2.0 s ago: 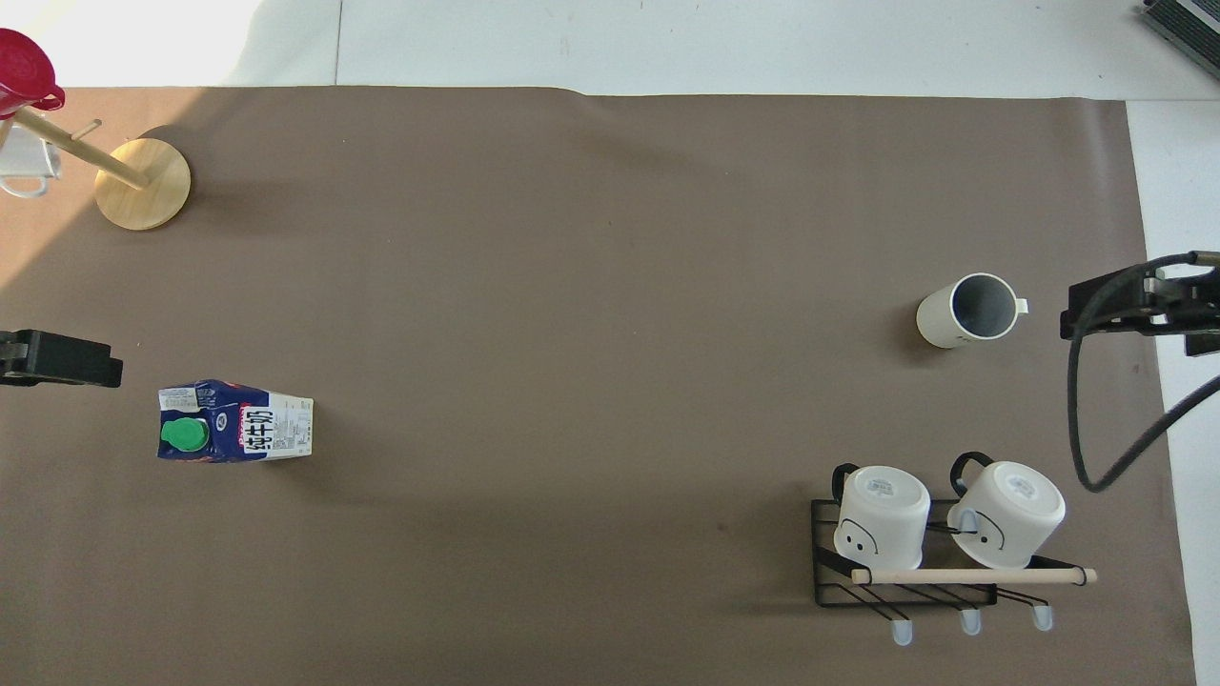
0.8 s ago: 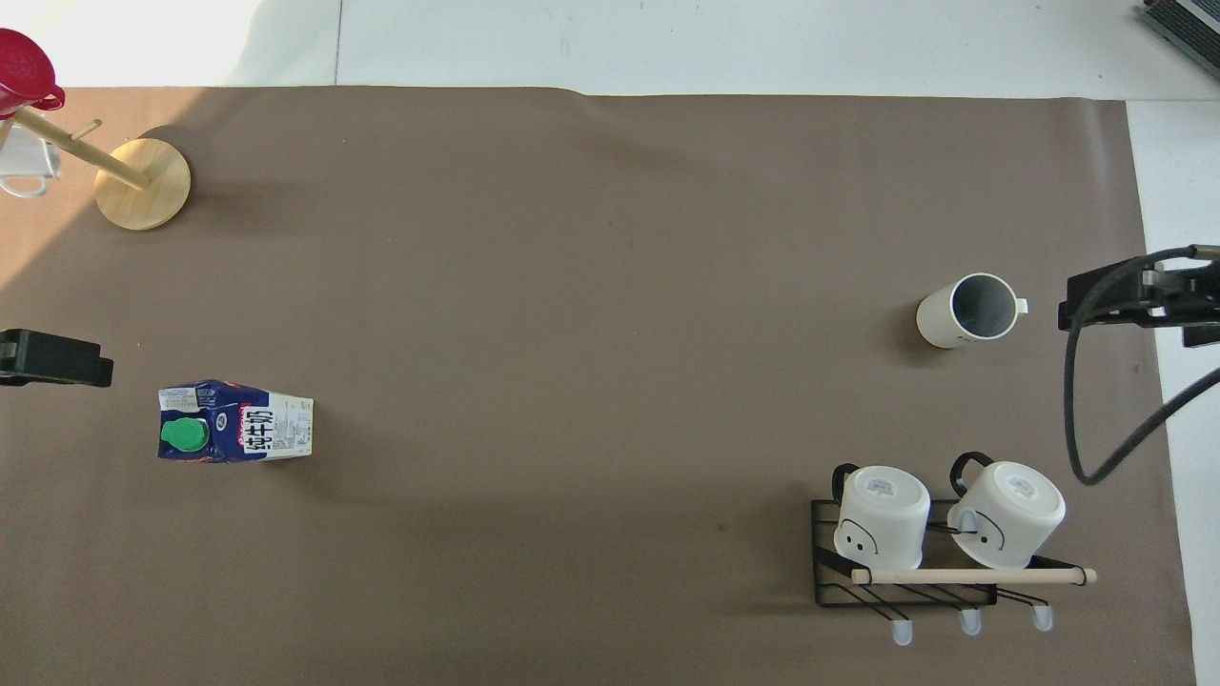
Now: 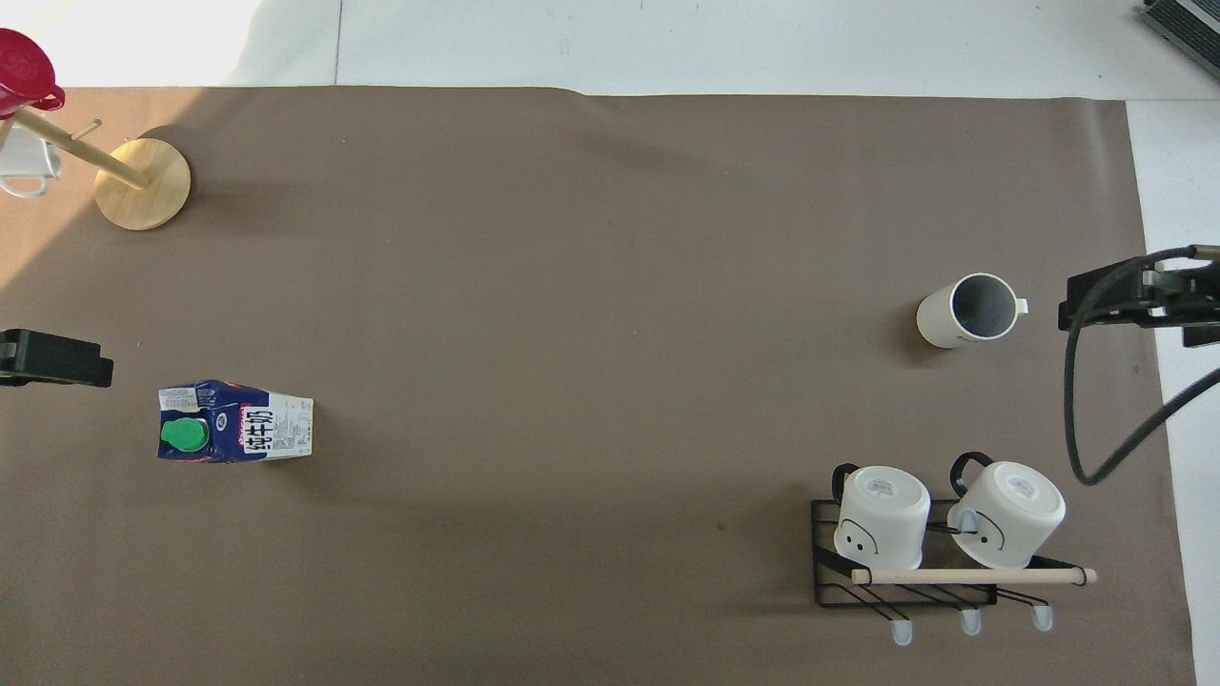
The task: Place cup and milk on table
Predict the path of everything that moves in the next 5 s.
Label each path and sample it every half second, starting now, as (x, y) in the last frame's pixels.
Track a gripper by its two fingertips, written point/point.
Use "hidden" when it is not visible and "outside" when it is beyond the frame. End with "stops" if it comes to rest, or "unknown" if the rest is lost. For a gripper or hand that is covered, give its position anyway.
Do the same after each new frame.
robot's right gripper: (1188, 331)/(1069, 316) (1188, 331)/(1069, 316) (1188, 331)/(1069, 316) (1188, 331)/(1069, 316) (1188, 331)/(1068, 316) (1188, 331)/(1069, 316) (1188, 334)/(1068, 320) (1187, 337)/(1068, 322) (1218, 312)/(1099, 298) (1186, 277)/(1077, 269) (1099, 281)/(1009, 277)

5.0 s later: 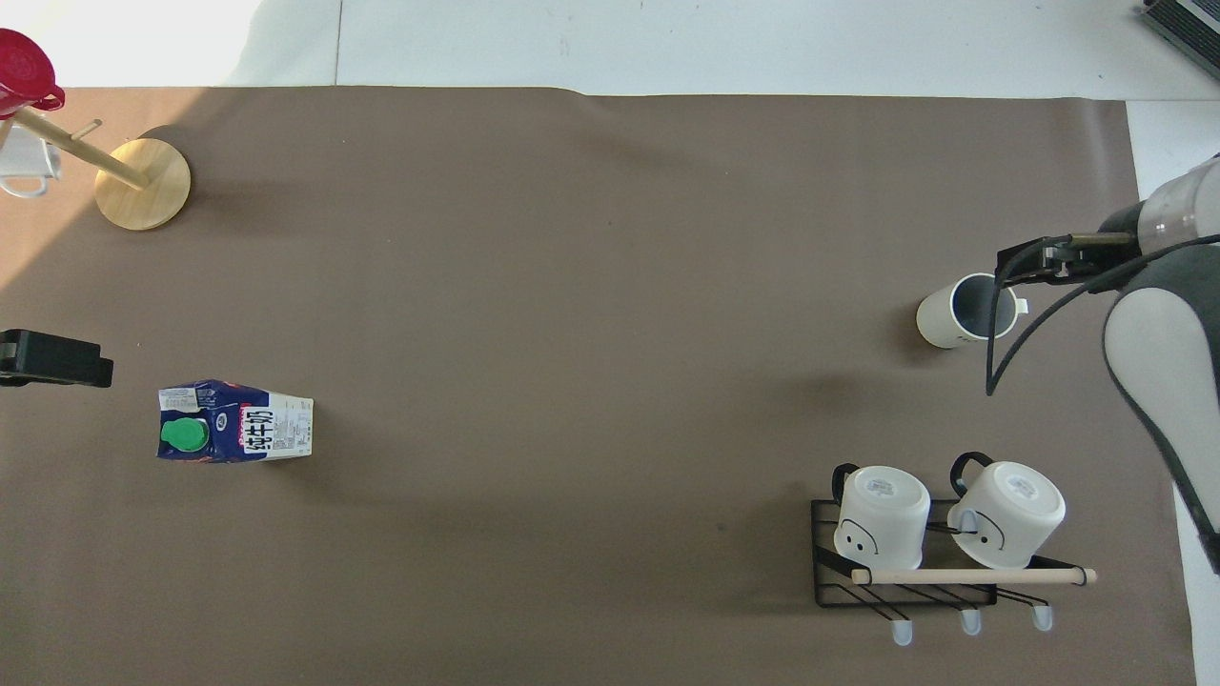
white cup with grey interior: (970, 311) (970, 311) (970, 311) (970, 311) (970, 311) (963, 307) (908, 308) (881, 309) hidden hidden hidden
robot's right gripper: (1099, 281)/(1009, 277) (1032, 288)/(954, 286) (1002, 310)/(930, 309) (983, 308)/(915, 307) (960, 310)/(931, 310) (937, 301)/(934, 301) (850, 307)/(847, 307) (720, 340)/(716, 339) (618, 388)/(615, 388) (595, 391)/(592, 391) (587, 393)/(585, 393)

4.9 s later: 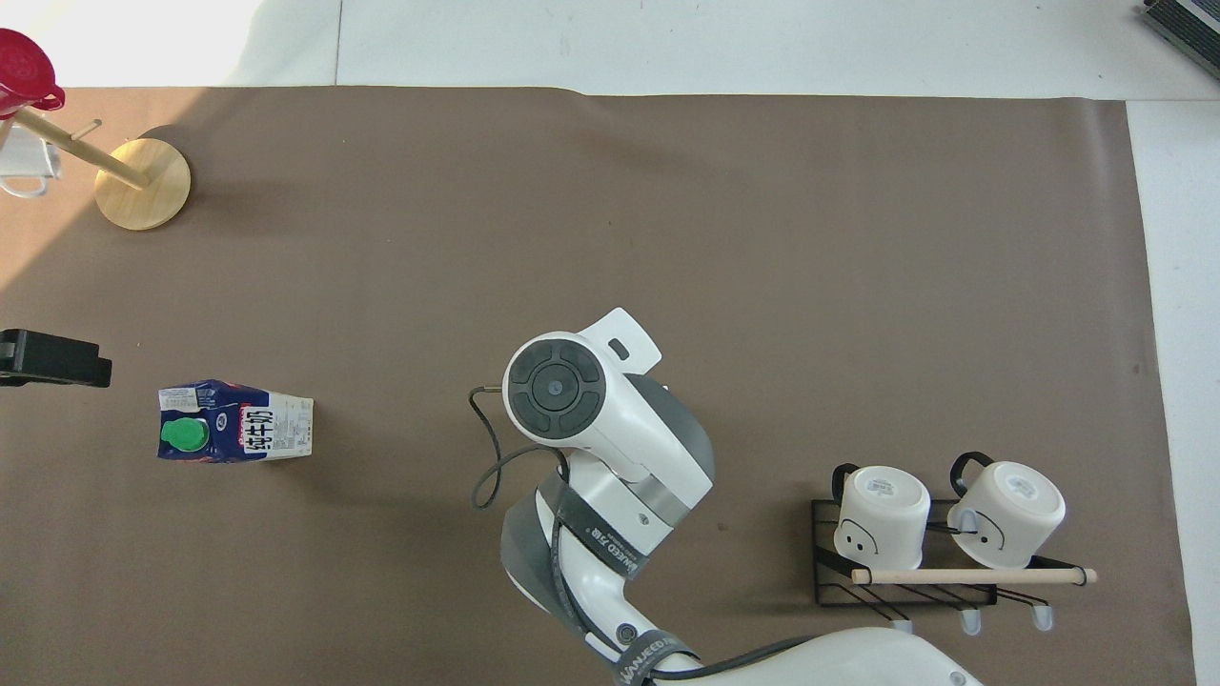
blue milk carton with green cap: (234, 421) (234, 421) (234, 421) (234, 421) (234, 421) (234, 421) (234, 421) (253, 411) (309, 380) (409, 384) (467, 397)
robot's left gripper: (95, 371)/outside (94, 374)/outside (144, 397)/(40, 398) (197, 407)/(105, 408) (220, 412)/(133, 410) (228, 414)/(148, 411) (229, 415)/(177, 411) (223, 409)/(182, 407) (269, 367)/(227, 367) (408, 374)/(367, 377) (477, 391)/(438, 395)
robot's right gripper: (587, 393)/(585, 393) (595, 395)/(580, 393) (611, 384)/(551, 376) (716, 313)/(633, 288) (970, 287)/(870, 256) (1089, 299)/(977, 277) (1125, 321)/(1009, 303) (1126, 321)/(1013, 305) (1138, 321)/(1025, 308) stops

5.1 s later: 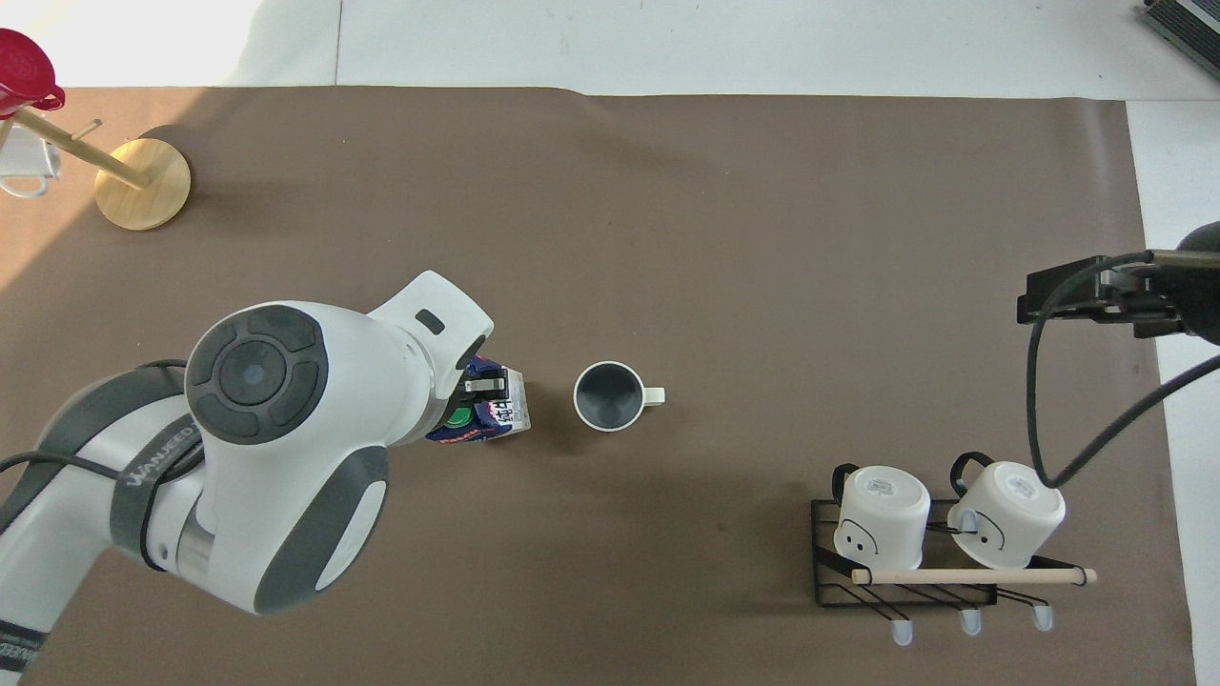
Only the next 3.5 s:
robot's left gripper: (483, 390)/(445, 394) (487, 386)/(445, 390) (504, 372)/(420, 381) (354, 332)/(256, 334) (200, 329)/(90, 330) (206, 332)/(96, 332) (201, 331)/(91, 332) (190, 329)/(80, 331)

